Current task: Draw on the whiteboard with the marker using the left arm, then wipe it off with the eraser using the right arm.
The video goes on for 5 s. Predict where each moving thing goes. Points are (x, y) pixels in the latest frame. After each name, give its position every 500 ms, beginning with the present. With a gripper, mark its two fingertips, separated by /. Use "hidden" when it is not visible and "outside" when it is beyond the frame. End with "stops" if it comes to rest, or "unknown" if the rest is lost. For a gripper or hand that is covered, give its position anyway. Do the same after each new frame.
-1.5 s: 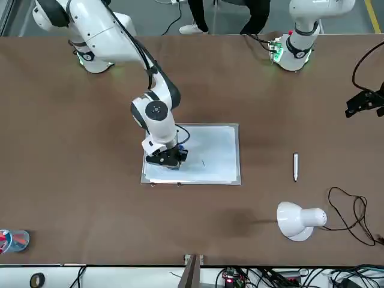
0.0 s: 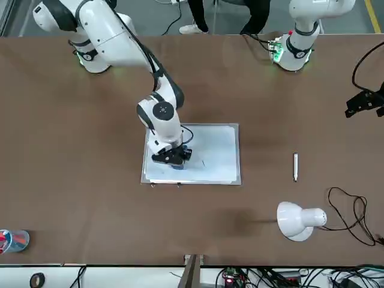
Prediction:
blue eraser: (179, 157) (188, 155) (196, 158) (203, 158) (209, 154) (215, 150) hidden hidden (121, 151) (86, 151) (58, 153)
left gripper: (172, 159)/(186, 160) (181, 157)/(196, 158) (189, 158)/(203, 160) (196, 158)/(210, 159) (202, 154)/(216, 155) (208, 150)/(222, 151) (190, 155)/(204, 156) (161, 158)/(176, 159) (120, 155)/(135, 156) (77, 154)/(92, 154) (50, 156)/(65, 156)
right gripper: (347, 116)/(349, 106) (347, 116)/(349, 106) (347, 116)/(349, 106) (347, 116)/(349, 106) (347, 116)/(349, 106) (347, 116)/(349, 106) (346, 116)/(348, 106) (345, 116)/(347, 106) (343, 116)/(344, 105) stops

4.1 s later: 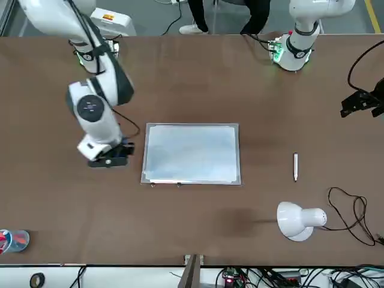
blue eraser: (121, 151) (77, 151) (53, 154) (46, 155) (56, 158) (59, 160) (60, 161) stops
left gripper: (112, 155)/(127, 155) (68, 154)/(83, 154) (45, 156)/(61, 157) (37, 156)/(53, 157) (48, 159)/(62, 159) (52, 160)/(66, 160) (51, 160)/(68, 161) (49, 164)/(70, 163) (48, 170)/(71, 167) (39, 170)/(62, 167) (18, 162)/(39, 163)

